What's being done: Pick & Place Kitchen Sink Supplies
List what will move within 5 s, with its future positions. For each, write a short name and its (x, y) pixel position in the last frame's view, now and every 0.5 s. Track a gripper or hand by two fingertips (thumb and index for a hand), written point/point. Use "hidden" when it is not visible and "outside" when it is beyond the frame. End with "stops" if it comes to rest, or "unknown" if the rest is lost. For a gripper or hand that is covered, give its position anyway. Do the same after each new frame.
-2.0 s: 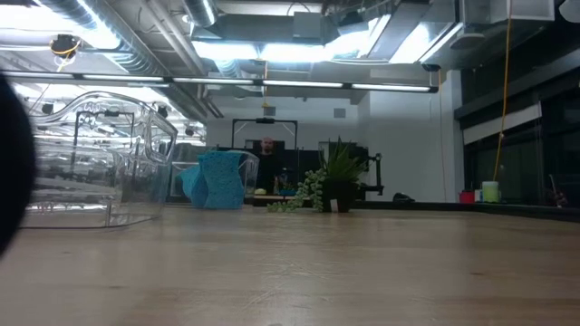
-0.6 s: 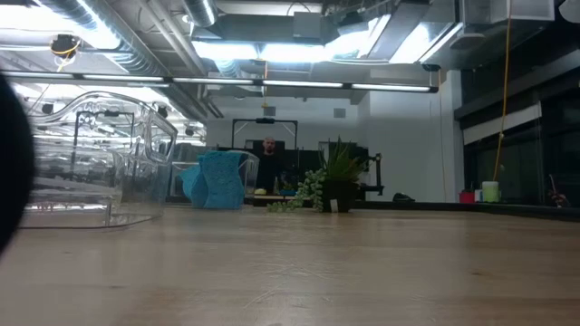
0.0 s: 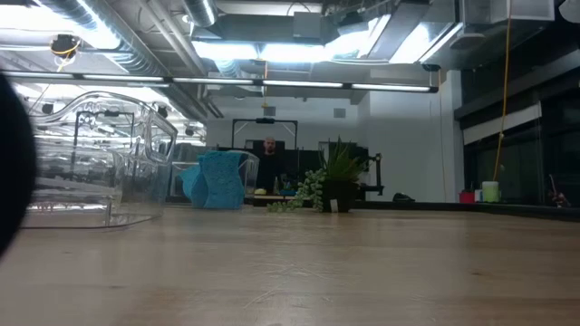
clear spray bottle with black trigger: hidden hidden hidden hidden hidden (53, 49) (77, 99) (83, 111) stops
human hand: (556, 197)/(551, 201) (556, 200)/(550, 203) (554, 201)/(548, 203) (551, 200)/(544, 202) (549, 200)/(542, 203) (549, 201)/(542, 204) (548, 202)/(539, 204) (547, 203)/(538, 205) (547, 203)/(538, 205) (552, 201)/(543, 202) (559, 203)/(552, 205)
robot's left gripper: outside outside outside outside outside (148, 27)/(140, 4) (142, 72)/(131, 41) (141, 46)/(126, 6) outside outside outside

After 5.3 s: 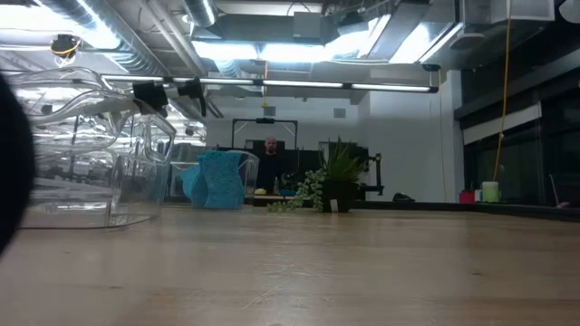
clear spray bottle with black trigger: hidden hidden hidden hidden hidden hidden hidden hidden hidden (71, 81) (84, 108)
robot's left gripper: outside outside outside outside outside outside outside outside (121, 41)/(116, 31) (135, 91)/(127, 84) (130, 99)/(115, 84)

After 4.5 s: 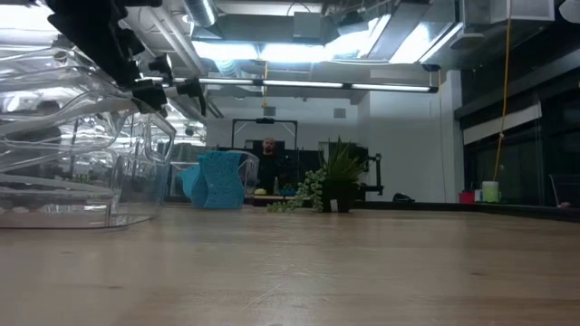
clear spray bottle with black trigger: (71, 81) (84, 108) (94, 129) stops
clear spray bottle with black trigger: hidden hidden hidden hidden hidden hidden hidden hidden (549, 187) (427, 148) (331, 88)
robot's left gripper: (135, 91)/(127, 84) (130, 99)/(115, 84) (163, 58)/(151, 37) outside outside outside outside outside outside outside outside
robot's right gripper: outside outside outside outside outside outside outside outside outside (431, 151)/(438, 166) (328, 63)/(343, 94)

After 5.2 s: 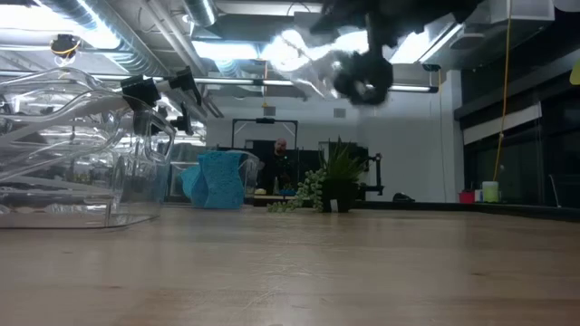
clear spray bottle with black trigger: (78, 116) (78, 116) (78, 116) (78, 116) (78, 116) (78, 116) (78, 116) (78, 116) (78, 116) (75, 120) (71, 128)
clear spray bottle with black trigger: (321, 65) (288, 2) hidden hidden (131, 2) (131, 2) hidden (74, 5) (68, 40) (63, 62) (56, 63)
robot's left gripper: outside outside outside outside outside outside outside outside (61, 49)/outside (61, 69)/(31, 22) (57, 62)/(28, 7)
robot's right gripper: (314, 29)/(326, 71) outside outside outside outside outside outside outside/(325, 6) outside/(327, 13) outside/(332, 23) outside/(338, 20)

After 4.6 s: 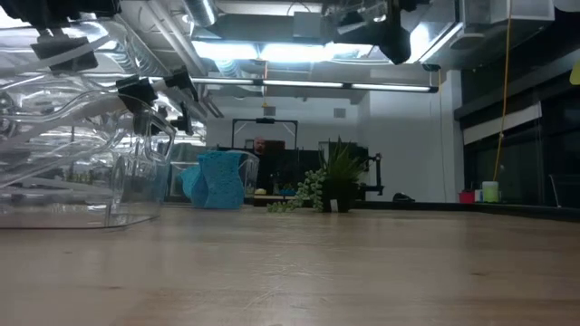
clear spray bottle with black trigger: (74, 120) (71, 129) (67, 139) stops
clear spray bottle with black trigger: (62, 65) (54, 63) (47, 61) stops
robot's left gripper: (64, 71)/(35, 24) (58, 61)/(30, 5) (68, 63)/(46, 16) (72, 16)/(71, 14) outside outside outside outside (147, 23)/(147, 21) stops
robot's right gripper: outside/(335, 29) outside/(341, 13) outside/(345, 5) outside outside outside outside (496, 5)/(489, 12) (485, 59)/(480, 64) stops

